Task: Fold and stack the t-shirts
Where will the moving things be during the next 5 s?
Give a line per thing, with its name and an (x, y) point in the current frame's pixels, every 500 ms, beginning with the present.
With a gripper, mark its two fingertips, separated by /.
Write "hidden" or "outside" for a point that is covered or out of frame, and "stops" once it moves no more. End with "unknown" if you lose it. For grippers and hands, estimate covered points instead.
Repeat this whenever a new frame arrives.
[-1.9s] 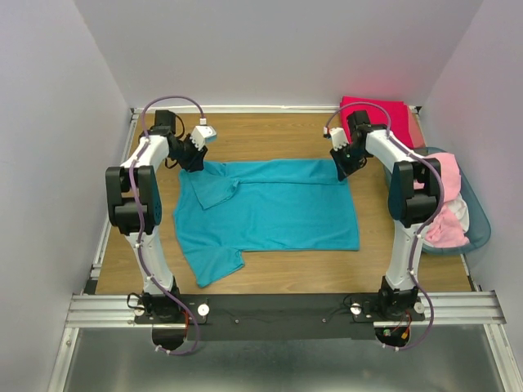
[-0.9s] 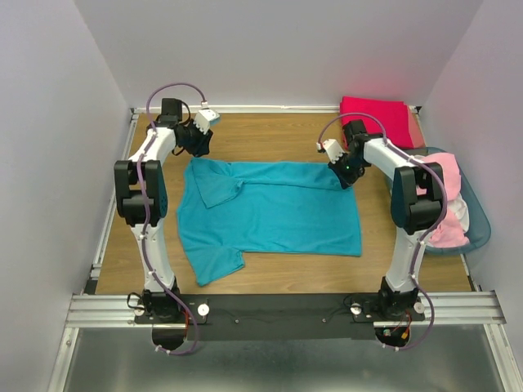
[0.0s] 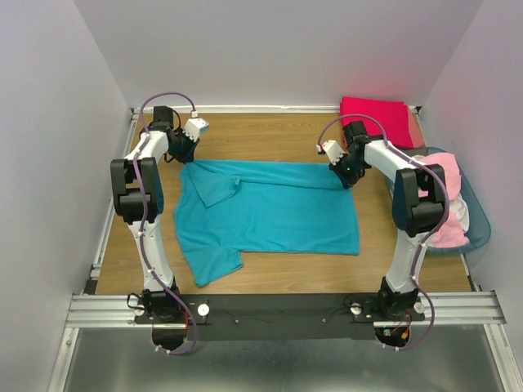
teal t-shirt: (261, 214) (261, 214) (261, 214) (260, 197) (260, 185) (260, 185) (260, 185) (260, 185) (260, 185) (260, 185) (261, 189)
robot's left gripper: (192, 160)/(192, 160) (188, 152)/(191, 155) (195, 182)/(197, 183) (194, 166)/(194, 166) (179, 133)/(191, 144) (186, 170)/(196, 193) (187, 209)/(193, 234) (185, 209)/(191, 232) (191, 210)/(193, 227) (195, 215)/(195, 221) (190, 223)/(190, 223)
robot's right gripper: (346, 187)/(346, 187) (337, 174)/(344, 168) (333, 175)/(337, 172) (330, 156)/(335, 153) (325, 145)/(345, 133) (338, 201)/(349, 188) (348, 223)/(354, 215) (344, 221)/(347, 216) (347, 218)/(347, 218) (348, 217)/(348, 217) (354, 220)/(354, 220)

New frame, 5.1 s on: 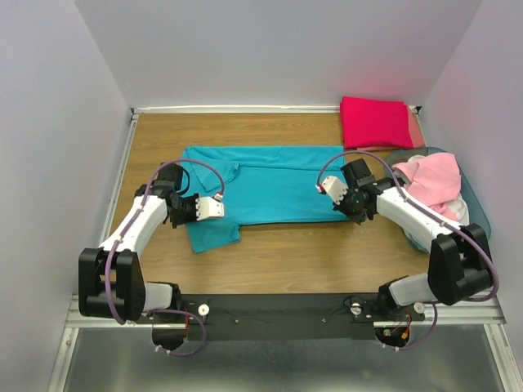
teal t-shirt: (261, 190) (264, 181) (264, 180) (264, 179) (263, 177) stops
robot's left gripper: (190, 219)/(190, 219) (193, 193)/(193, 193) (197, 188)/(197, 188) (197, 191)/(197, 191) (197, 187)/(197, 187) (197, 185)/(197, 185) (196, 185)/(196, 185) (195, 186)/(195, 186) (194, 181)/(194, 182) (190, 173)/(193, 181) (204, 210)/(207, 217)
robot's right gripper: (355, 218)/(355, 218) (356, 203)/(356, 203) (354, 197)/(354, 197) (351, 190)/(351, 190) (350, 188)/(350, 188) (348, 185)/(348, 185) (348, 183)/(348, 183) (347, 183)/(347, 183) (347, 182)/(347, 182) (341, 172)/(347, 166) (334, 182)/(339, 178)

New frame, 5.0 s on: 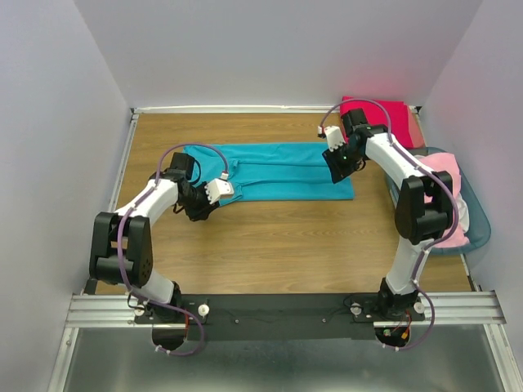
teal t-shirt: (261, 174) (262, 173) (264, 172) (264, 172) (264, 172) (264, 172) (263, 171) (262, 173) (269, 176) (255, 205) (253, 201)
robot's left gripper: (204, 210)/(206, 218) (205, 209)/(206, 210) (206, 186)/(206, 186) (210, 158)/(210, 158) (197, 150)/(202, 158) (200, 174)/(207, 179) (196, 171)/(200, 173) (190, 128)/(198, 132) (199, 163)/(205, 165) (214, 164)/(219, 167) (224, 142)/(227, 143)
robot's right gripper: (334, 182)/(340, 178) (334, 185)/(339, 181) (334, 185)/(339, 181) (334, 186)/(340, 183) (335, 188)/(340, 185) (331, 191)/(335, 189) (320, 208)/(323, 205) (308, 173)/(311, 171) (312, 188)/(314, 186) (290, 237)/(294, 232) (303, 191)/(307, 188)

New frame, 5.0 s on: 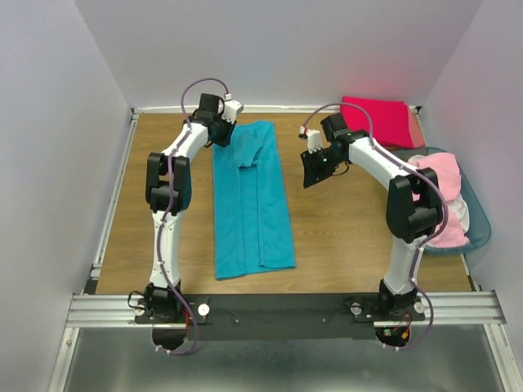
teal t-shirt: (253, 201) (253, 201) (253, 191) (255, 179) (256, 175) (256, 175) (256, 175) (255, 174) (254, 174) (256, 178) (261, 187)
robot's left gripper: (224, 141)/(228, 143) (224, 159)/(228, 162) (228, 168)/(232, 170) (230, 151)/(234, 153) (199, 96)/(222, 110) (198, 148)/(214, 174) (222, 223)/(222, 239) (227, 230)/(225, 246) (228, 233)/(227, 242) (229, 237)/(229, 237) (234, 239)/(234, 239)
robot's right gripper: (303, 187)/(308, 184) (282, 168)/(287, 167) (272, 171)/(277, 170) (280, 151)/(286, 150) (287, 124)/(307, 114) (299, 176)/(313, 157) (291, 238)/(294, 224) (290, 240)/(291, 229) (288, 232)/(288, 232) (293, 235)/(293, 235) (298, 246)/(298, 246)

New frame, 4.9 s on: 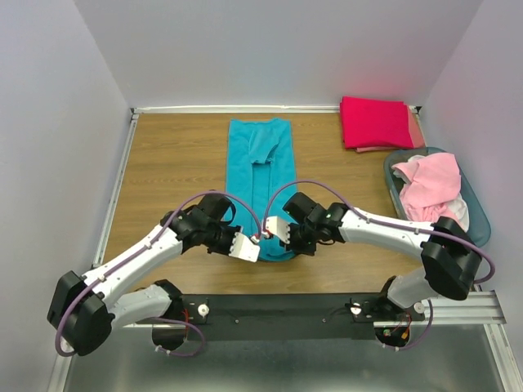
teal t-shirt: (261, 190) (261, 179) (261, 171) (260, 166) (260, 163) (260, 163) (260, 163) (260, 163) (258, 164) (254, 167) (253, 167)
robot's left gripper: (235, 246)/(235, 246) (230, 217)/(230, 217) (232, 188)/(232, 188) (230, 170)/(230, 170) (232, 164)/(232, 164) (225, 143)/(226, 154) (238, 177)/(242, 184) (250, 196)/(254, 199) (248, 205)/(250, 206) (239, 210)/(241, 213) (220, 184)/(224, 193)
robot's right gripper: (295, 252)/(295, 252) (294, 217)/(294, 217) (295, 190)/(295, 190) (292, 172)/(292, 172) (291, 168)/(291, 168) (290, 154)/(295, 143) (281, 171)/(286, 168) (266, 190)/(271, 193) (272, 207)/(277, 213) (279, 203)/(284, 209) (279, 194)/(284, 189)

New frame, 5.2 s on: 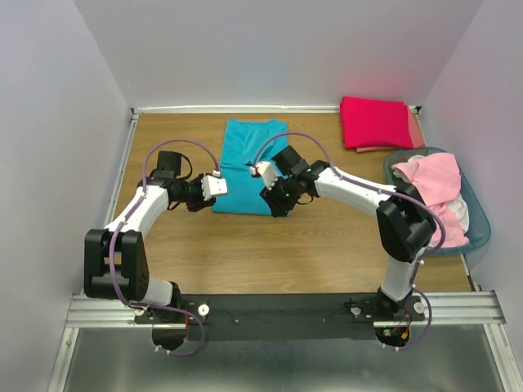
teal t-shirt: (253, 167) (253, 167) (253, 168) (257, 180) (261, 193) (263, 206) (262, 218) (262, 230) (261, 234) stops
robot's left gripper: (212, 193)/(214, 204) (218, 201)/(217, 213) (221, 206)/(220, 215) (223, 195)/(223, 195) (234, 214)/(234, 214) (236, 220)/(236, 220) (234, 204)/(234, 204) (234, 223)/(234, 223) (243, 201)/(241, 212) (258, 217)/(255, 228) (261, 227)/(259, 234)
robot's right gripper: (274, 214)/(279, 207) (281, 218)/(284, 211) (281, 214)/(282, 212) (292, 196)/(292, 196) (301, 206)/(301, 206) (309, 217)/(309, 217) (300, 210)/(300, 210) (299, 227)/(299, 227) (288, 207)/(292, 201) (271, 203)/(273, 203) (267, 215)/(268, 215)

